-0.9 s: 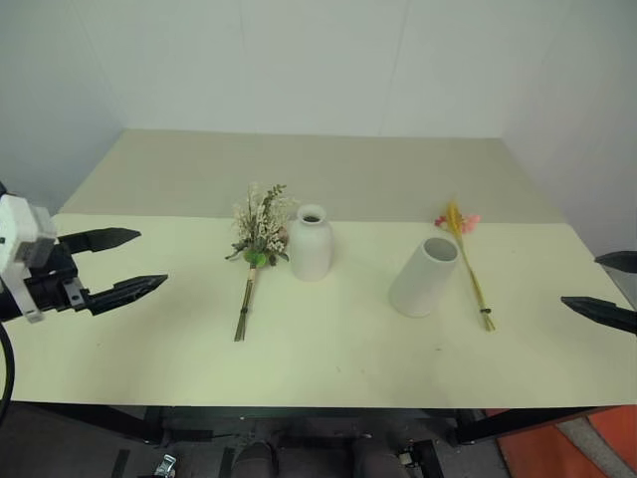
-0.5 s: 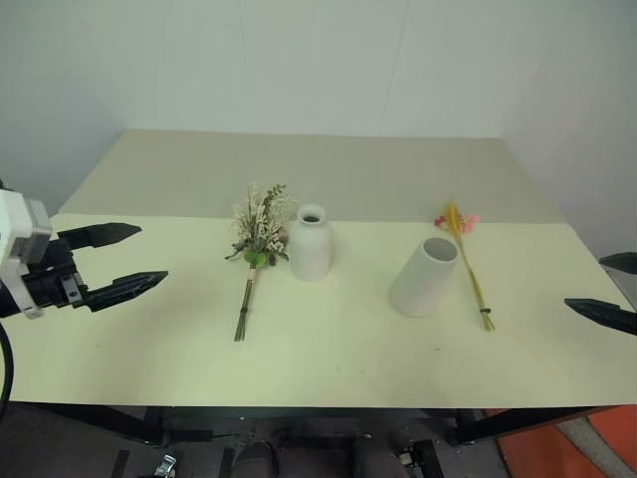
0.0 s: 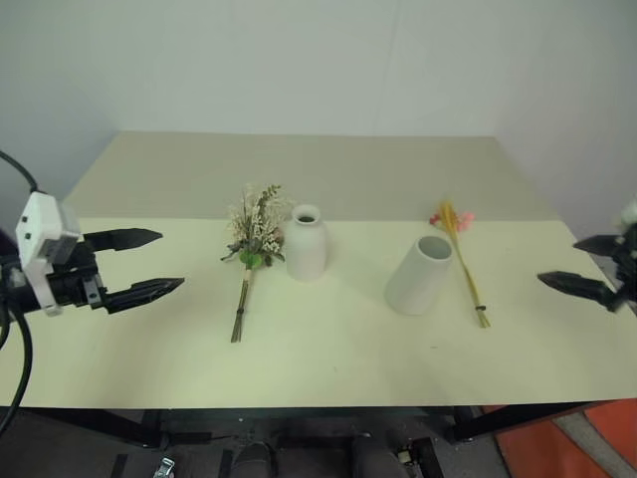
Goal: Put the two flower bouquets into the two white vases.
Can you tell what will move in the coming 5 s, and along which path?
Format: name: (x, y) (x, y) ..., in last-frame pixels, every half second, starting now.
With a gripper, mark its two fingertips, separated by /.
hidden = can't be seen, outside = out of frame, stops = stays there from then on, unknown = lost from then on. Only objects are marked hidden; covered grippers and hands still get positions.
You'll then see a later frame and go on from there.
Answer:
yellow wheat bouquet with pink flowers: (459, 250) (460, 249) (455, 247) (459, 215) (505, 87) (495, 88) (443, 166) (445, 180) (449, 179) (450, 179) (460, 182)
white flower bouquet with pink roses: (252, 250) (250, 249) (249, 249) (249, 249) (249, 249) (249, 249) (251, 249) (257, 249) (258, 249) (266, 246) (177, 77)
left gripper: (163, 235)/(185, 279) (208, 222)/(224, 269) (211, 227)/(226, 272) (205, 230)/(222, 274) (201, 227)/(219, 272) (200, 230)/(218, 274) (196, 233)/(214, 276) (221, 262)/(237, 259) (244, 278)/(260, 280) (250, 272)/(259, 276) (197, 108)/(201, 110)
right gripper: (572, 245)/(536, 276) (487, 245)/(456, 260) (471, 252)/(447, 267) (467, 230)/(459, 233) (492, 109)/(485, 111) (476, 128)/(470, 129) (449, 193)/(423, 206) (488, 238)/(457, 274) (504, 222)/(476, 270) (505, 222)/(477, 272) (509, 215)/(477, 263)

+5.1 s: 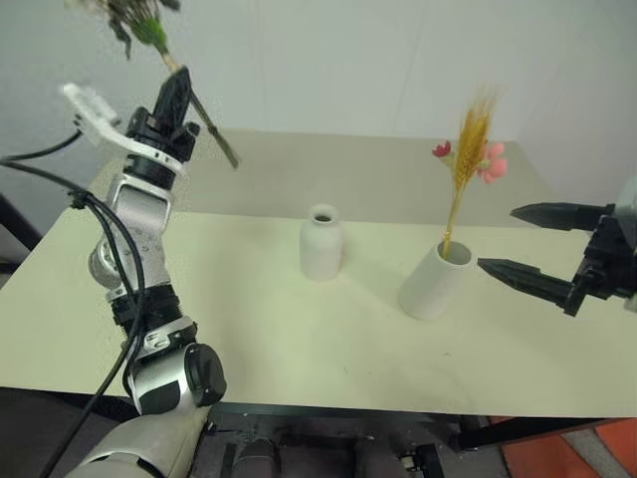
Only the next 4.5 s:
white flower bouquet with pink roses: (154, 35) (256, 50) (286, 72) (305, 88) (308, 91) (312, 93) (324, 108) (330, 138) (322, 144) (322, 144)
left gripper: (183, 68)/(187, 69) (273, 74)/(277, 75) (298, 114)/(303, 115) (315, 140)/(319, 141) (316, 141)/(321, 143) (319, 143)/(324, 144) (322, 152)/(332, 160) (313, 171)/(332, 196) (213, 197)/(237, 232) (136, 216)/(163, 261)
right gripper: (510, 213)/(477, 261) (511, 237)/(472, 281) (517, 240)/(476, 281) (523, 240)/(480, 280) (528, 237)/(484, 278) (529, 236)/(484, 277) (527, 238)/(483, 279) (524, 241)/(481, 281) (536, 248)/(497, 287) (602, 249)/(567, 286)

